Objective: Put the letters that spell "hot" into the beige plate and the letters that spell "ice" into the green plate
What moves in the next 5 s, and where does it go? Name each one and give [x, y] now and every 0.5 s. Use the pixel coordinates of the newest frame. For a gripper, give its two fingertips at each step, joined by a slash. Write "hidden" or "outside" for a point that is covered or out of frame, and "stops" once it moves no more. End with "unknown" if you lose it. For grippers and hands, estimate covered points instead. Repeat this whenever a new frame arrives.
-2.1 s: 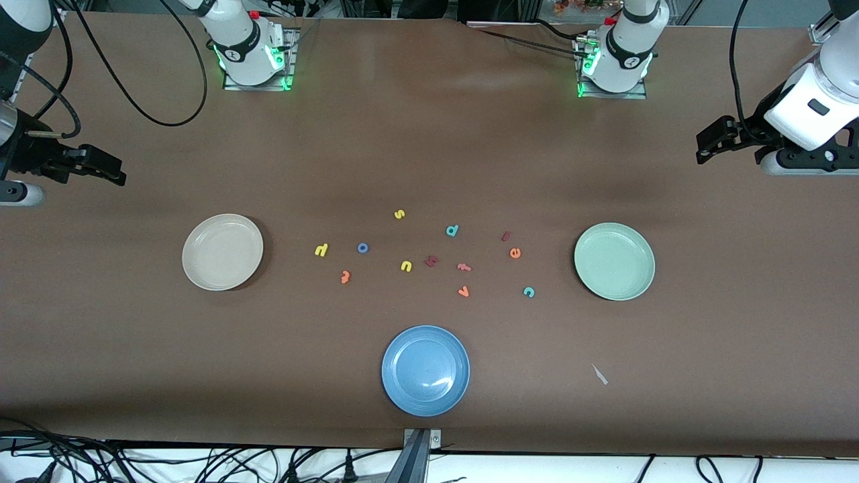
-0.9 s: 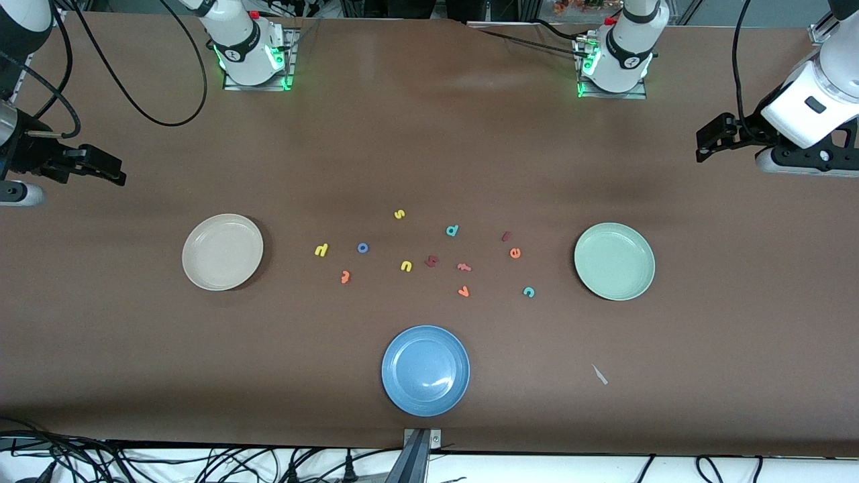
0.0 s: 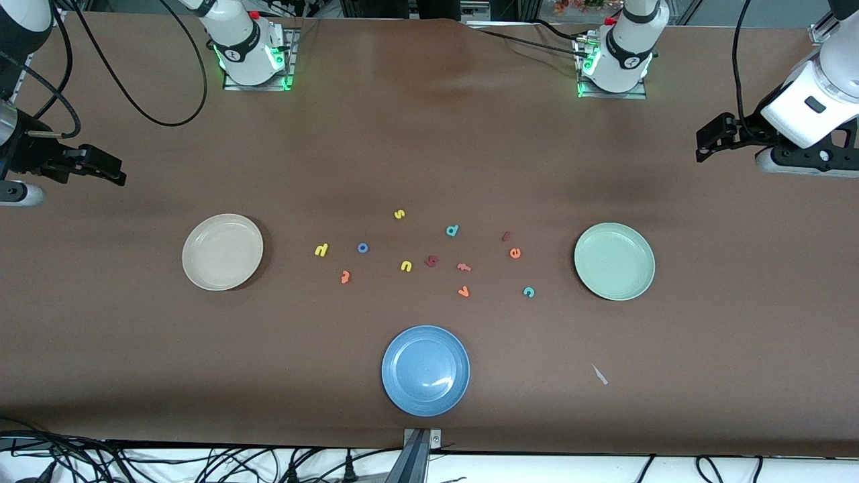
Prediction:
robot's left gripper: [699, 157]/[753, 161] [699, 157]/[753, 161] [697, 160]/[751, 164] [657, 176]/[706, 183] [583, 218]/[627, 228] [525, 255]/[564, 260] [509, 261]/[537, 264] [508, 254]/[531, 257] stops
robot's right gripper: [70, 179]/[122, 181] [70, 179]/[122, 181] [75, 190]/[126, 191] [141, 217]/[188, 215] [195, 229]/[236, 225] [239, 229]/[277, 235] [288, 227]/[322, 236] [308, 233]/[339, 245] [310, 239]/[339, 251] [309, 242]/[333, 253] [315, 245]/[329, 252]

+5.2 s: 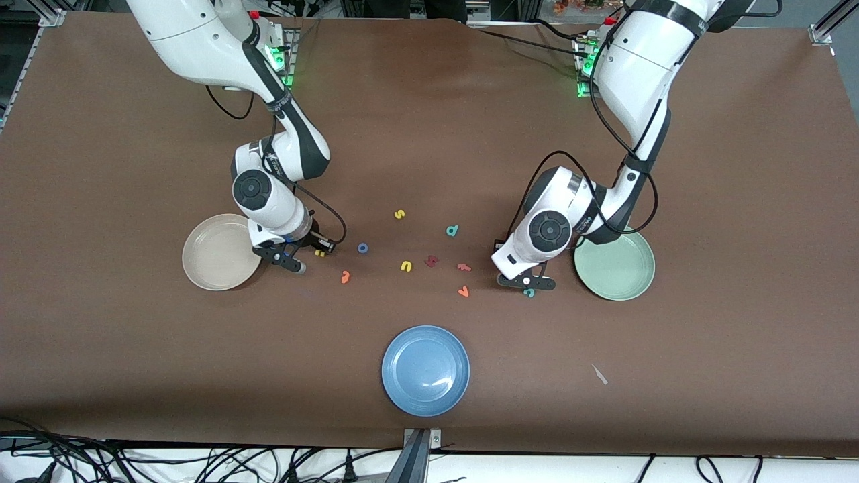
yellow letter h: [321, 250] [318, 250] [298, 258] [251, 263] [238, 269] stops
robot's left gripper: [508, 252]/[525, 253] [508, 252]/[524, 253] [512, 252]/[521, 254] [540, 257]/[550, 258] [604, 265]/[614, 268] [611, 255]/[621, 258] [601, 254]/[623, 261] [578, 265]/[613, 281] [538, 282]/[572, 301] [521, 294]/[553, 312] [522, 287]/[542, 297]
robot's right gripper: [316, 246]/[328, 251] [320, 248]/[327, 252] [298, 254]/[307, 257] [241, 261]/[250, 260] [216, 263]/[237, 259] [234, 256]/[268, 254] [293, 245]/[327, 251] [326, 241]/[360, 248] [346, 246]/[380, 248] stops

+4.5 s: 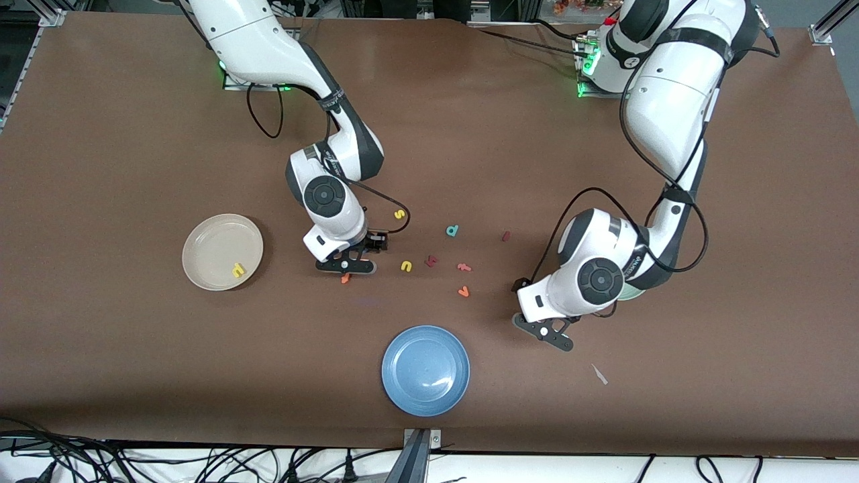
robot's left gripper: [521, 294]/[553, 311] [522, 287]/[542, 297] [523, 286]/[541, 296] [517, 282]/[533, 291] [522, 287]/[530, 291] [535, 283]/[544, 288] [580, 261]/[590, 265] [587, 252]/[596, 256] [577, 253]/[602, 262] [524, 230]/[559, 240] [500, 219]/[529, 231]
robot's right gripper: [349, 248]/[377, 250] [350, 248]/[375, 250] [353, 249]/[372, 249] [354, 249]/[370, 249] [355, 249]/[369, 250] [357, 250]/[368, 250] [358, 250]/[368, 251] [355, 252]/[365, 252] [300, 263]/[311, 261] [245, 264]/[256, 261] [217, 262]/[232, 257]

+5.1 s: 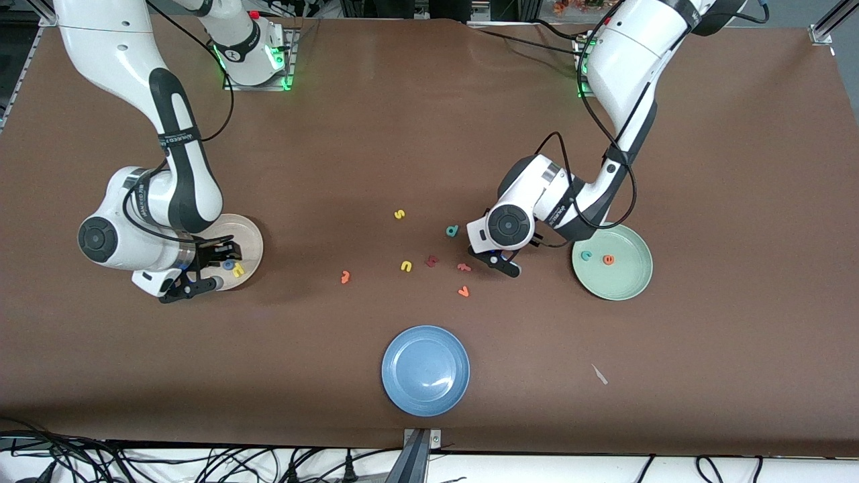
orange letter t: [345, 276] [345, 276] [345, 276] [345, 276] [345, 276] [345, 276] [345, 276] [332, 278] [275, 281] [246, 269] [249, 258]
robot's left gripper: [500, 221]/[525, 234] [502, 229]/[517, 238] [504, 231]/[513, 237] [514, 237]/[517, 238] [572, 252]/[574, 254] [618, 245]/[621, 247] [627, 242]/[632, 246] [615, 240]/[642, 258] [630, 226]/[669, 248] [647, 208]/[699, 225] [668, 200]/[720, 211]
robot's right gripper: [219, 262]/[238, 257] [248, 262]/[282, 255] [295, 261]/[329, 262] [325, 263]/[356, 275] [331, 268]/[358, 279] [334, 270]/[354, 278] [341, 274]/[348, 277] [338, 273]/[344, 276] [271, 280]/[279, 280] [239, 266]/[246, 265] [219, 262]/[238, 257]

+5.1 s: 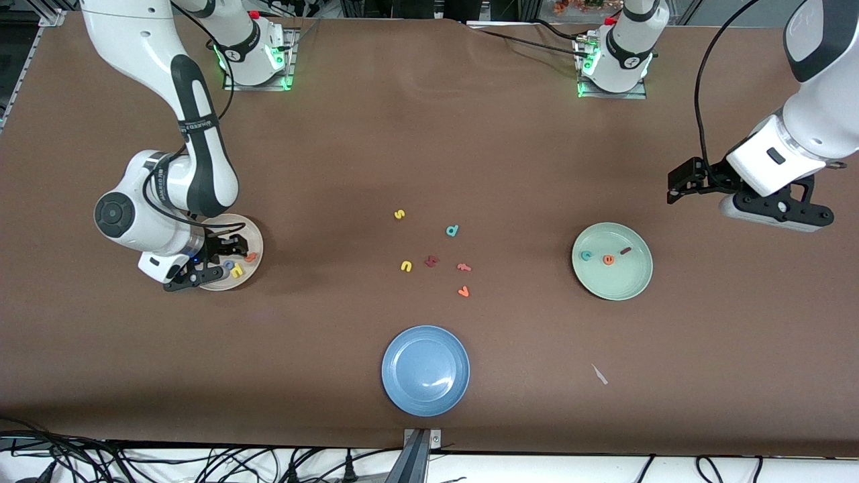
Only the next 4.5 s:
robot's left gripper: [669, 199]/[720, 209] [683, 195]/[734, 204] [701, 190]/[755, 196] [706, 184]/[761, 190] [713, 175]/[769, 182] [718, 175]/[774, 183] stops
robot's right gripper: [219, 260]/[243, 254] [215, 254]/[250, 246] [218, 241]/[256, 236] [209, 230]/[251, 224] [163, 205]/[209, 198] [130, 185]/[179, 179] [97, 181]/[147, 179] [92, 179]/[142, 178] stops

